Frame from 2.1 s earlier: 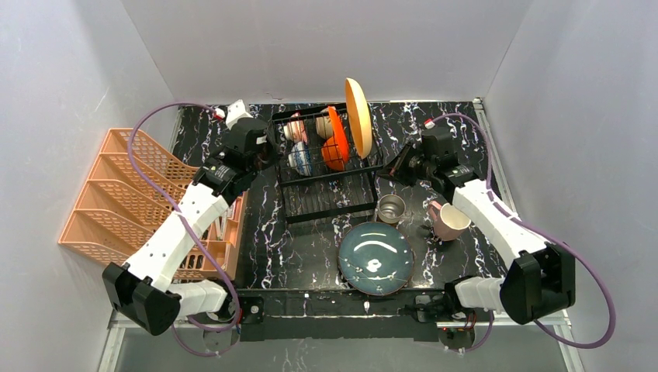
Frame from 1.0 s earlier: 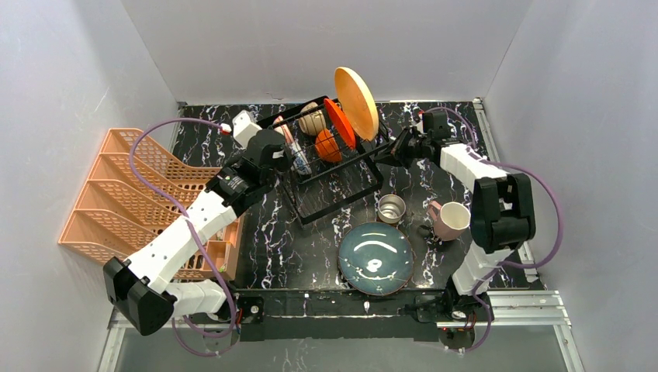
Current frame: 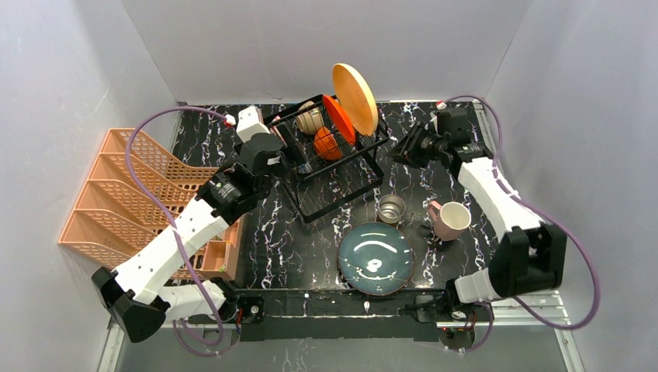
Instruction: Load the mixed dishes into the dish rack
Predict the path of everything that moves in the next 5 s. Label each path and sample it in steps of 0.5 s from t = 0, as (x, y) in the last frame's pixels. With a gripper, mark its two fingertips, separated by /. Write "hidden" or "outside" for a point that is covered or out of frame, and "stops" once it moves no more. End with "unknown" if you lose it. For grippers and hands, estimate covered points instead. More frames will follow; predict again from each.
dark teal plate: (375, 259) (375, 259) (375, 259) (375, 259) (375, 259) (375, 259) (371, 259) (361, 259) (360, 259) (358, 258) (353, 257)
robot's left gripper: (273, 155)/(299, 144) (277, 185)/(305, 182) (306, 253)/(330, 252) (324, 260)/(342, 255) (336, 258)/(342, 256) (342, 257)/(343, 257) (337, 251)/(338, 251) (327, 253)/(328, 253) (326, 253)/(327, 253) (324, 252)/(326, 251) (324, 256)/(330, 254)
robot's right gripper: (388, 153)/(394, 157) (395, 194)/(410, 200) (400, 218)/(419, 225) (398, 222)/(417, 230) (398, 225)/(416, 232) (398, 225)/(416, 232) (398, 229)/(416, 236) (393, 246)/(404, 250) (389, 255)/(398, 258) (393, 261)/(393, 261) (388, 260)/(388, 260)

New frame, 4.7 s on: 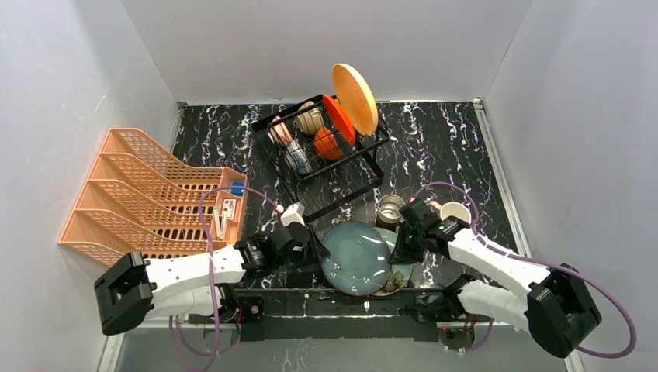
dark teal plate: (356, 258) (351, 256) (352, 254) (350, 247) (348, 240) (350, 236) (355, 233) (360, 231) (362, 227) (364, 222) (367, 208)
robot's left gripper: (325, 253)/(329, 252) (325, 260)/(335, 257) (335, 256)/(337, 255) (327, 256)/(329, 256) (328, 246)/(330, 246) (330, 238)/(331, 238) (339, 232)/(339, 232) (339, 232)/(340, 232) (339, 231)/(340, 231) (335, 226)/(340, 224) (305, 201)/(326, 202)
robot's right gripper: (391, 261)/(391, 261) (386, 259)/(386, 259) (387, 259)/(387, 259) (385, 251)/(392, 253) (372, 228)/(391, 233) (372, 225)/(390, 226) (371, 224)/(383, 223) (376, 224)/(382, 222) (379, 220)/(380, 220) (383, 223)/(384, 223) (388, 200)/(389, 200)

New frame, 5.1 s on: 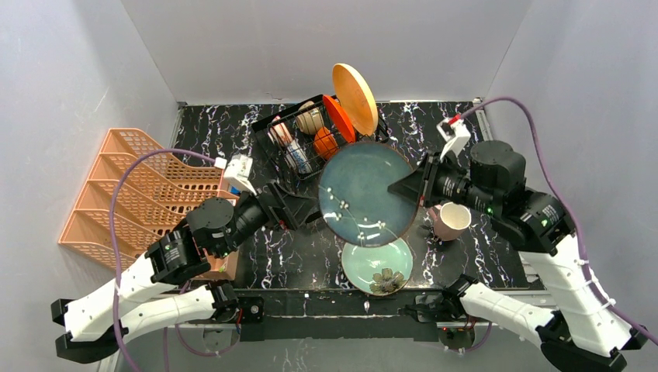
dark teal plate: (368, 193) (352, 136) (323, 108) (287, 103) (299, 96) (314, 116) (314, 116) (315, 119) (317, 122) stops
robot's left gripper: (293, 197)/(317, 198) (243, 191)/(277, 192) (234, 201)/(270, 203) (227, 209)/(262, 211) stops
robot's right gripper: (390, 185)/(391, 185) (376, 126)/(377, 126) (338, 104)/(339, 104) (309, 94)/(311, 93) (321, 87)/(322, 87) (332, 107)/(333, 106) (332, 110)/(334, 109) (332, 114)/(334, 113) (331, 119)/(336, 117) (320, 116)/(347, 107) (329, 116)/(361, 108)

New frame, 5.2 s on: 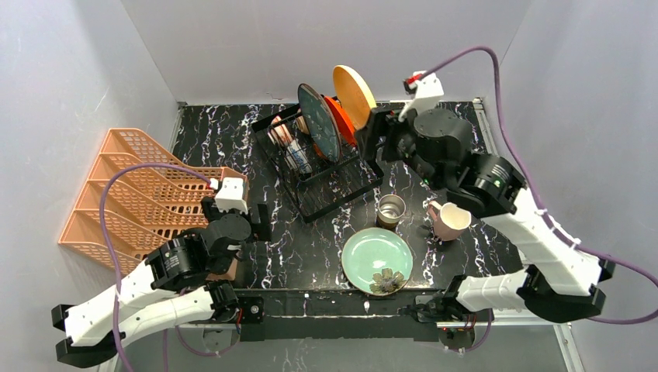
mint green flower plate: (377, 261) (377, 261) (377, 261) (377, 261) (377, 261) (377, 262) (367, 259) (356, 251) (355, 243) stops
robot's left gripper: (234, 210)/(270, 213) (268, 228)/(299, 229) (301, 256)/(323, 251) (324, 262)/(344, 256) (342, 262)/(353, 258) (350, 264)/(352, 264) (339, 264)/(339, 264) (327, 251)/(328, 251) (328, 249)/(328, 249) (325, 245)/(325, 245) (325, 245)/(326, 244)
robot's right gripper: (355, 132)/(387, 127) (384, 211)/(411, 211) (398, 253)/(425, 259) (399, 265)/(424, 275) (398, 259)/(421, 271) (398, 258)/(421, 269) (398, 257)/(420, 268) (381, 249)/(402, 258) (374, 239)/(389, 246) (391, 223)/(405, 229) (389, 235)/(404, 241)

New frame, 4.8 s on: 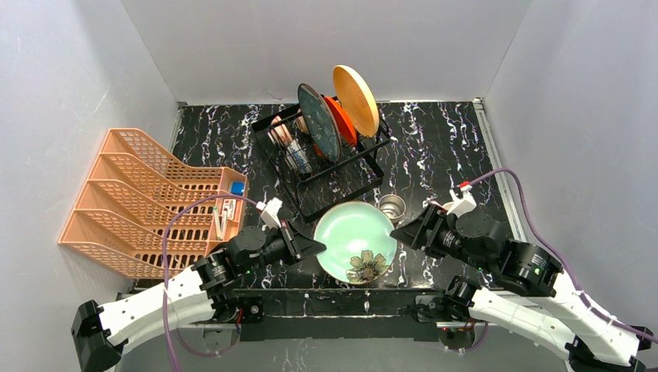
mint green flower plate: (356, 243) (359, 239) (361, 237) (359, 227) (354, 198) (341, 167) (321, 135) (302, 116) (289, 107) (288, 111) (289, 120)
robot's left gripper: (325, 246)/(325, 245) (329, 242)/(330, 242) (331, 240)/(331, 240) (326, 236)/(335, 232) (294, 213)/(317, 214) (237, 195)/(270, 196) (231, 206)/(266, 207) stops
robot's right gripper: (391, 232)/(405, 238) (382, 237)/(392, 241) (383, 237)/(384, 237) (378, 232)/(380, 233) (380, 204)/(382, 204) (362, 153)/(364, 152) (341, 127)/(344, 126) (323, 111)/(327, 110) (303, 109)/(307, 108) (304, 111)/(307, 110) (309, 116)/(312, 115)

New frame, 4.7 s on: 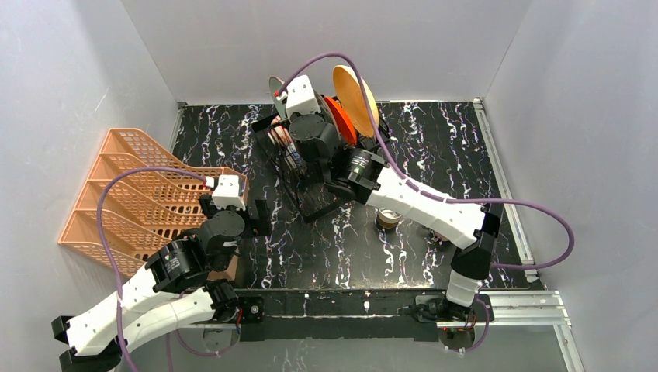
mint green flower plate: (288, 115) (291, 125) (293, 132) stops
robot's left gripper: (234, 205)/(269, 207) (234, 205)/(269, 207) (234, 205)/(269, 207) (235, 205)/(270, 207) (235, 205)/(271, 207) (237, 206)/(272, 208) (237, 206)/(272, 208) (236, 206)/(271, 208) (238, 206)/(273, 209) (240, 206)/(275, 210) (249, 208)/(283, 215)
robot's right gripper: (305, 114)/(308, 113) (308, 123)/(311, 121) (308, 130)/(311, 129) (304, 134)/(319, 130) (293, 136)/(321, 128) (336, 148)/(364, 143) (382, 206)/(404, 207) (401, 205)/(418, 210) (401, 202)/(413, 206) (402, 212)/(404, 213) (400, 215)/(400, 215)

